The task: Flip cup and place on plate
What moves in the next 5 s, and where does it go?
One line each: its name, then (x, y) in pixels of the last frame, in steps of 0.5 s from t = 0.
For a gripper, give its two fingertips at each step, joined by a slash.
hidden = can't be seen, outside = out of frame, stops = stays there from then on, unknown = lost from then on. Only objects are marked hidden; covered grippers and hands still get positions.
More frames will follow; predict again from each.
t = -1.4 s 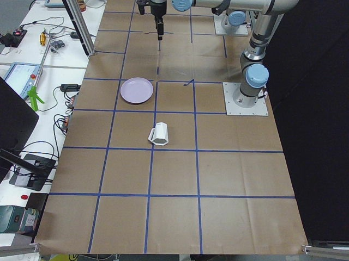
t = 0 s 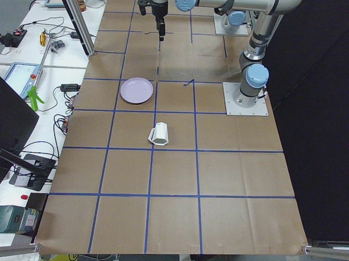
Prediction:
white faceted cup: (159, 134) (159, 134) (159, 134) (159, 134) (159, 134) (159, 134) (159, 134) (159, 134) (158, 133) (158, 124) (158, 111)
black robot gripper: (162, 41)/(161, 35) (158, 79)/(158, 72) (155, 117)/(155, 109) (153, 145)/(154, 137) (157, 140)/(157, 138) (161, 135)/(161, 138) (164, 130)/(164, 138) (161, 129)/(161, 137) (160, 129)/(160, 133) (159, 119)/(159, 122) (158, 105)/(158, 108)

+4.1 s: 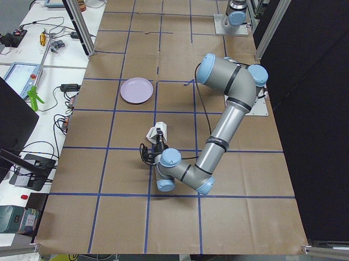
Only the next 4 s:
white faceted cup: (158, 133) (158, 120) (158, 107) (147, 95) (140, 79) (139, 76) (137, 74) (136, 82) (136, 86)
black robot gripper: (159, 129)/(159, 132) (159, 115)/(159, 118) (158, 102)/(158, 104) (146, 96)/(146, 95) (139, 79)/(139, 77) (138, 73)/(138, 72) (137, 70)/(137, 68) (135, 78)/(135, 76) (135, 83)/(135, 81)

